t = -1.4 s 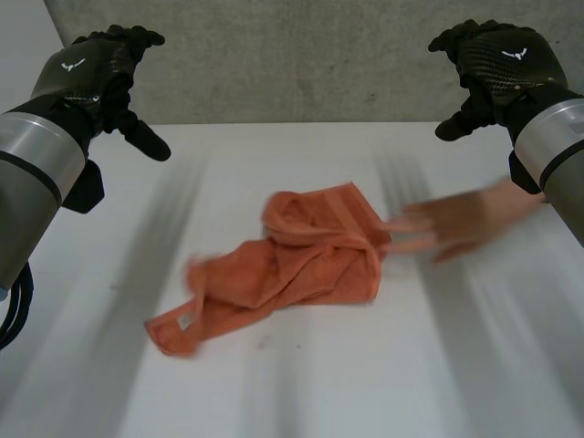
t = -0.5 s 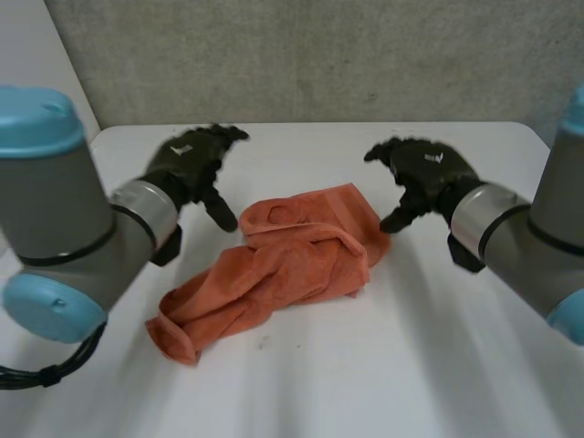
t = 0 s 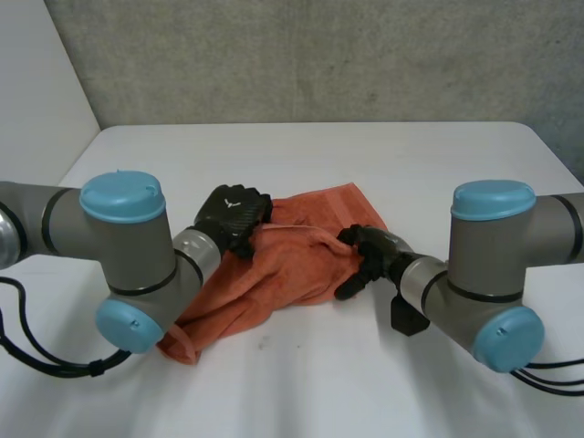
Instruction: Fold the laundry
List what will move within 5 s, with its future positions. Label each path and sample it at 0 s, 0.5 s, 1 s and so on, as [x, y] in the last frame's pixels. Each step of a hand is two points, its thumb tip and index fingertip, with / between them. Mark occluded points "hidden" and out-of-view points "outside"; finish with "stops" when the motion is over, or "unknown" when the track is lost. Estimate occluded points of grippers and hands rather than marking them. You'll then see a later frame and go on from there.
orange towel: [279, 266] [273, 243] [267, 219] [288, 203] [327, 192] [361, 179] [328, 227] [286, 141] [283, 143] [286, 202] [287, 206]
left robot hand: [250, 255]/[268, 213] [250, 260]/[268, 224] [251, 265]/[268, 235] [245, 267]/[259, 231] [236, 265]/[246, 216] [190, 226]/[194, 194] [148, 213]/[154, 197] outside [153, 214]/[162, 184] [149, 223]/[159, 192] [146, 228]/[156, 197]
right robot hand: [339, 295]/[341, 237] [353, 270]/[345, 223] [367, 245]/[349, 208] [383, 180]/[369, 149] [401, 89]/[399, 60] [455, 50]/[466, 25] [462, 158]/[460, 137] outside [407, 222]/[384, 185] [412, 245]/[401, 205] [420, 269]/[417, 238]

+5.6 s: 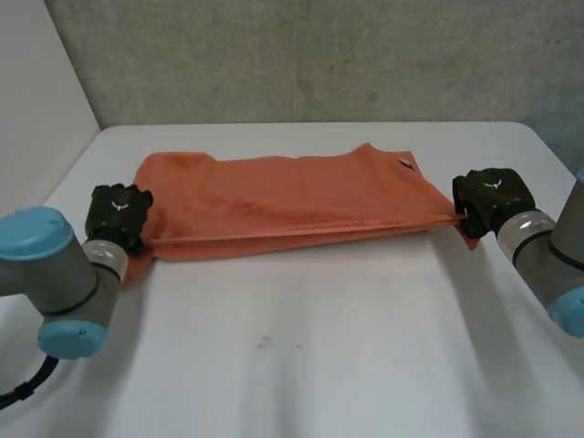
orange towel: [292, 203] [294, 199] [315, 260] [314, 249] [316, 248] [316, 248] [326, 250] [377, 257] [345, 264] [310, 266] [310, 266]
left robot hand: [142, 250]/[147, 217] [120, 246]/[131, 217] [84, 268]/[106, 238] [150, 216]/[161, 193] [168, 202]/[186, 145] [157, 238]/[179, 157] [160, 244]/[176, 161] [159, 246]/[175, 163] [161, 247]/[178, 164] [186, 255]/[205, 174] [227, 265]/[245, 191]
right robot hand: [467, 228]/[459, 209] [475, 225]/[465, 205] [542, 259]/[506, 230] [474, 212]/[455, 186] [484, 187]/[468, 122] [496, 268]/[473, 207] [512, 262]/[498, 226] [550, 211]/[537, 178] [378, 271]/[340, 226] [299, 322]/[255, 261] [377, 314]/[350, 247]

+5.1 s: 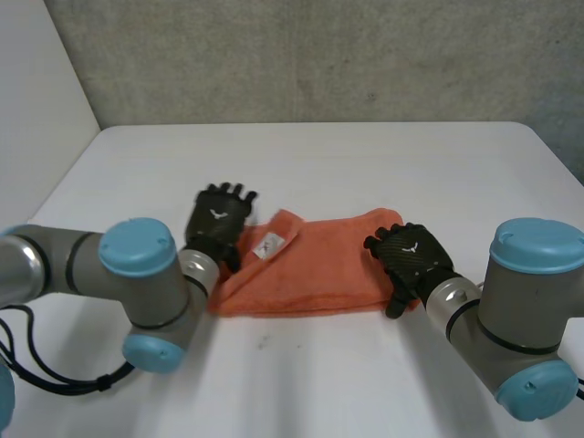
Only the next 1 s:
left robot hand: [235, 267]/[253, 194] [255, 271]/[275, 195] [271, 275]/[292, 195]
right robot hand: [392, 313]/[369, 244] [401, 309]/[380, 250] [407, 306]/[390, 255]

